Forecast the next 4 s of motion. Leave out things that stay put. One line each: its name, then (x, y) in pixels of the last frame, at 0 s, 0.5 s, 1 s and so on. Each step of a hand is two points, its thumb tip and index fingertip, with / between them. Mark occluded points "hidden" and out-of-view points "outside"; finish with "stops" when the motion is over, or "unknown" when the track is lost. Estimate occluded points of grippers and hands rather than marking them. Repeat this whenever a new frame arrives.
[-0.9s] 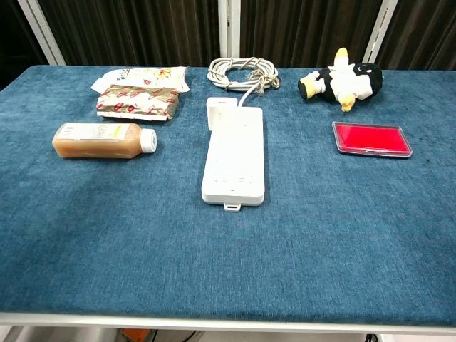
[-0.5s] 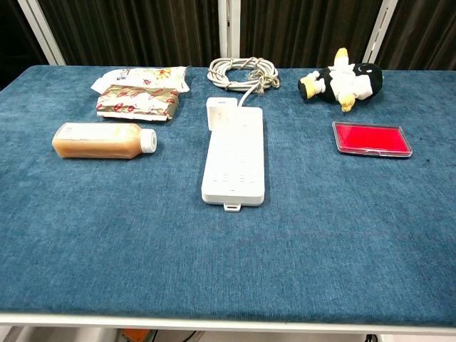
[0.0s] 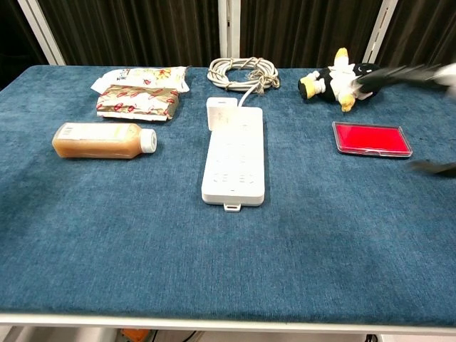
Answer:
white charger plug: (222, 114) (222, 114) (221, 114) (221, 114) (220, 114) (217, 113) (215, 110) (212, 95) (162, 90)
left robot hand: outside (69, 86)/(109, 17) (153, 100)/(190, 51) (194, 113)/(228, 82) (215, 123)/(244, 103) (221, 124)/(236, 114) (219, 119)/(232, 109) (217, 104)/(229, 94) (168, 99)/(180, 88)
right robot hand: (410, 165)/(355, 85) (274, 199)/(218, 148) (266, 209)/(218, 163) (265, 211)/(219, 165) (264, 211)/(218, 165) (262, 211)/(217, 166) (261, 212)/(217, 166) (262, 213)/(218, 167) (275, 200)/(229, 151)

